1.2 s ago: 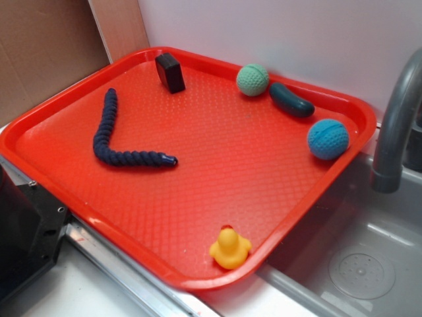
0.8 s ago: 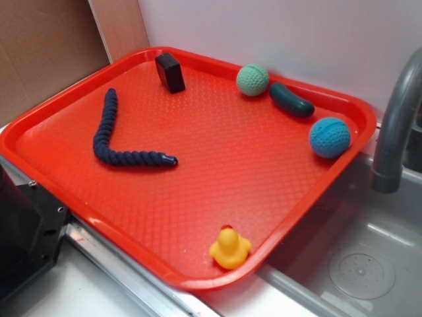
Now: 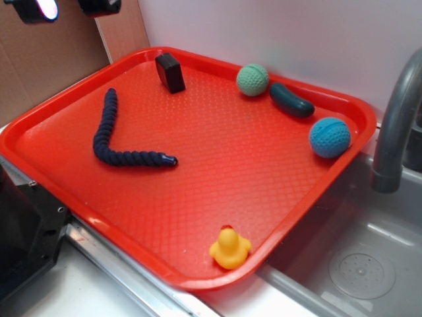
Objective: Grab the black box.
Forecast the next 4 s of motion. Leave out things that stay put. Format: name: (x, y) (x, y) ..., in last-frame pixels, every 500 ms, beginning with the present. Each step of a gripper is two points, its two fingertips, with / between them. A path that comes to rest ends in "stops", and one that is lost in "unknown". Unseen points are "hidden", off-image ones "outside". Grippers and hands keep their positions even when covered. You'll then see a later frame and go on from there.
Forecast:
black box: (170, 73) (170, 73) (170, 73) (170, 73) (170, 73) (171, 72) (168, 66) (160, 48) (148, 13)
robot's right gripper: (57, 27)/(107, 19) (59, 26)/(108, 19) (107, 40)/(152, 26) (118, 61)/(159, 48) (129, 57)/(169, 40) (156, 72)/(195, 59) (167, 86)/(201, 74) (165, 68)/(192, 64) (120, 3)/outside

